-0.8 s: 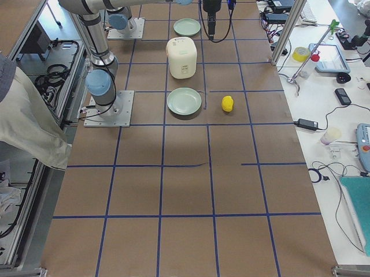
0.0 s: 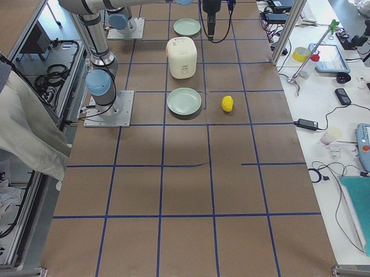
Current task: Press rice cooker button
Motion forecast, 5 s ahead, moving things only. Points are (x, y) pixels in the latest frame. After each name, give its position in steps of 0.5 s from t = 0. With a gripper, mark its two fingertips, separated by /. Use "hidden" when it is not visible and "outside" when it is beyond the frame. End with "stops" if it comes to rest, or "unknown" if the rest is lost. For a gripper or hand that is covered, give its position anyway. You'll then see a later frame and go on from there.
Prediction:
robot gripper: (210, 41)/(210, 40) (208, 42)/(208, 41) (202, 43)/(202, 42) (190, 44)/(191, 43) (185, 48)/(185, 47) (182, 51)/(183, 50) (182, 52)/(183, 51) (183, 54)/(183, 52) (186, 52)/(187, 51) (190, 50)/(190, 49) (195, 48)/(196, 47)

